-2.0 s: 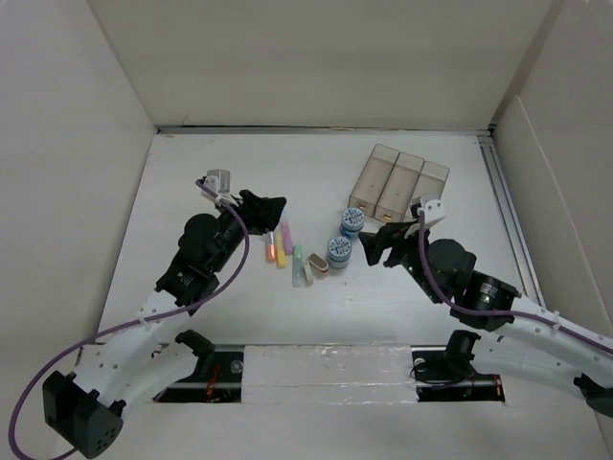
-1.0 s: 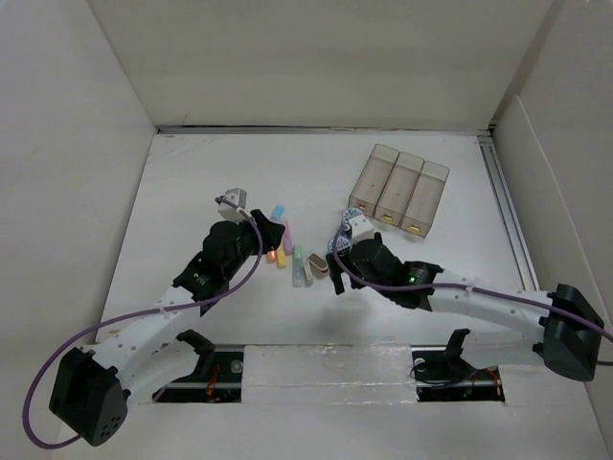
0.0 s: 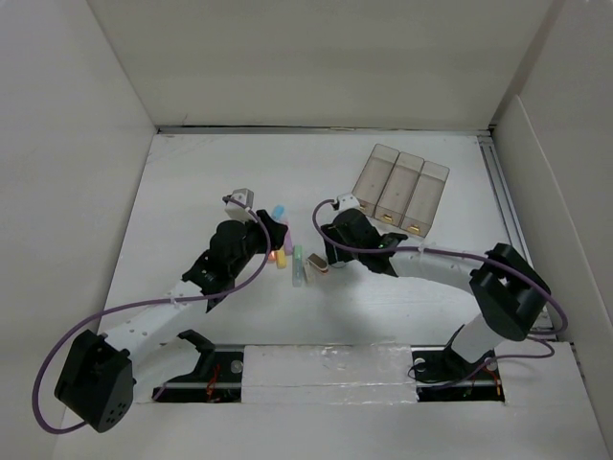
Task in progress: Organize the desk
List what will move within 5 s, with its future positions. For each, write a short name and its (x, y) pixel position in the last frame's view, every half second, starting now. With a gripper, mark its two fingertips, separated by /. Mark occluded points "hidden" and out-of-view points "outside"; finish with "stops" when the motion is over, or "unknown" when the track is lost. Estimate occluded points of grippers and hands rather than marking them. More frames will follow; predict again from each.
blue round jar with patterned lid: (338, 252) (359, 173) (375, 159) (379, 163) (377, 175) (377, 175) (378, 174) (378, 173) (378, 173) hidden hidden
blue round jar with patterned lid: hidden (351, 223) (351, 223) (351, 223) (351, 223) (351, 223) (351, 223) (351, 223) (351, 218) (358, 201) (370, 184)
robot's right gripper: (329, 249)/(350, 243) (356, 165)/(380, 165) (374, 142)/(396, 144) (374, 156)/(396, 157) (369, 167)/(395, 168) (375, 161)/(378, 161) (344, 227)/(373, 222) (340, 214)/(364, 211) (341, 216)/(362, 213) (361, 174)/(384, 174) (367, 174)/(389, 173)

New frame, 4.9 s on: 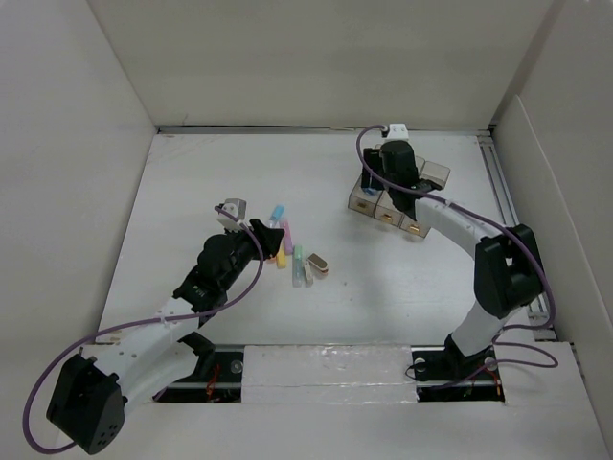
pinkish mini stapler: (318, 264) (318, 264) (318, 264) (318, 264) (317, 264) (322, 250) hidden (402, 189) hidden (403, 195) (403, 195)
robot's right gripper: (367, 172)/(389, 172) (363, 183)/(385, 182) (354, 173)/(382, 171) (313, 250)/(328, 241) (320, 275)/(333, 266) (315, 261)/(324, 256) (387, 180)/(397, 182) (401, 175)/(413, 178) (392, 181)/(397, 183) (308, 264)/(324, 256) (307, 277)/(313, 274)

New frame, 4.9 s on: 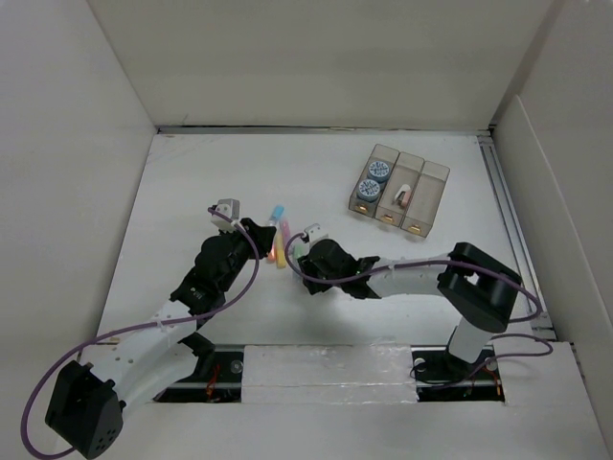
green highlighter: (297, 265) (294, 265) (291, 265) (291, 265) (291, 265) (291, 265) hidden hidden (386, 221) (434, 208) (429, 194)
robot's left gripper: (267, 227)/(274, 227) (266, 228)/(277, 228) (273, 234)/(284, 234) (280, 245)/(295, 246) (277, 263)/(293, 264) (281, 266)/(294, 267) (285, 266)/(300, 268) (303, 270)/(311, 272) (393, 221)/(401, 223) (431, 212)/(438, 213) (428, 195)/(435, 196)
robot's right gripper: (305, 280)/(317, 274) (325, 244)/(330, 242) (388, 195)/(393, 196) (385, 188)/(407, 192) (381, 204)/(389, 204) (383, 211)/(396, 210) (383, 211)/(396, 211) (391, 208)/(404, 207) (433, 199)/(446, 197) (436, 201)/(449, 199) (431, 204)/(444, 202)

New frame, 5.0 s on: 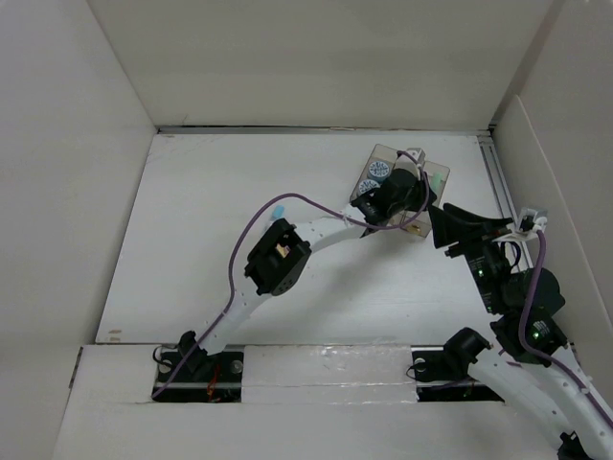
green highlighter: (429, 193) (425, 204) (422, 211) (423, 211) (423, 212) (423, 212) (423, 212) (423, 212) (423, 212) (423, 212) hidden
yellow highlighter: (280, 249) hidden (280, 249) hidden hidden hidden hidden (294, 225) (382, 204) (422, 199) (419, 208)
robot's left gripper: (429, 195)/(435, 196) (421, 192)/(438, 195) (351, 182)/(362, 184) (270, 255)/(284, 254) (272, 262)/(284, 261) (273, 257)/(286, 256) (278, 256)/(284, 255) (292, 237)/(298, 236) (386, 219)/(393, 220) (428, 207)/(433, 208) (425, 202)/(434, 203)
robot's right gripper: (431, 204)/(444, 202) (429, 205)/(443, 203) (434, 206)/(434, 205) (402, 206)/(412, 204) (400, 205)/(411, 204) (401, 205)/(412, 204) (401, 205)/(412, 203) (400, 205)/(411, 204) (424, 205)/(434, 203) stops

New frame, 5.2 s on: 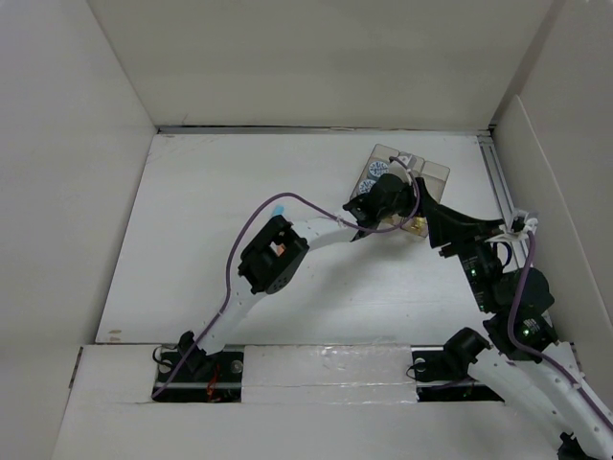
orange highlighter: (280, 244) (280, 244) (280, 244) (280, 243) (281, 242) (335, 219) (407, 197) (419, 201) (419, 209) stops
robot's left gripper: (421, 202)/(436, 204) (325, 196)/(339, 196) (274, 235)/(281, 233) (274, 241)/(284, 239) (278, 241)/(286, 240) (338, 216)/(346, 216) (418, 193)/(424, 194) (428, 196)/(436, 196) (401, 200)/(415, 199) (294, 203)/(312, 199) (283, 233)/(299, 231)
robot's right gripper: (427, 205)/(437, 204) (420, 205)/(429, 204) (399, 206)/(403, 206) (396, 206)/(406, 204) (398, 205)/(408, 204) (405, 204)/(415, 203) (419, 204)/(429, 203) (418, 205)/(428, 204) (416, 205)/(426, 204) (403, 206)/(414, 205) (397, 207)/(408, 205)

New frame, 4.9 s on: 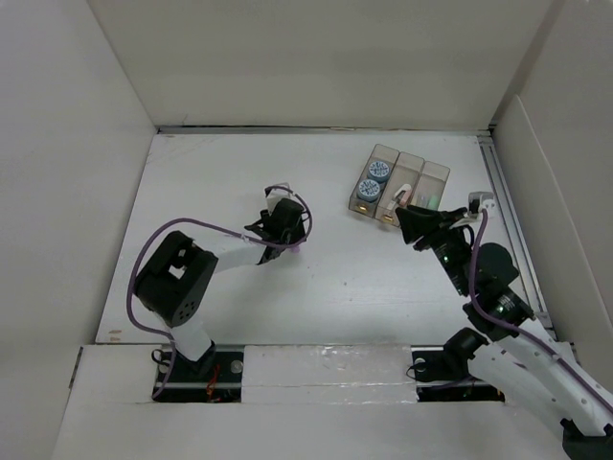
pink-purple highlighter: (291, 236) (292, 236) (327, 224) (399, 195) (421, 192) hidden (421, 210) stops
blue highlighter: hidden hidden (272, 221) (272, 221) (272, 221) (272, 221) (272, 221) hidden hidden hidden (399, 195)
robot's left gripper: (283, 233)/(299, 231) (289, 234)/(295, 233) (329, 220)/(336, 220) (397, 195)/(403, 196) (424, 188)/(430, 188) (414, 192)/(430, 195) (292, 189)/(307, 187) (263, 216)/(283, 213) (268, 224)/(278, 223) (284, 221)/(290, 221) (396, 198)/(402, 199)
robot's right gripper: (397, 207)/(408, 205) (397, 207)/(407, 205) (401, 206)/(411, 205) (409, 207)/(419, 206) (409, 207)/(419, 206) (406, 207)/(416, 206) (404, 207)/(411, 206) (397, 207)/(408, 206) (398, 207)/(409, 206) (399, 207)/(410, 205) (411, 206)/(415, 205)

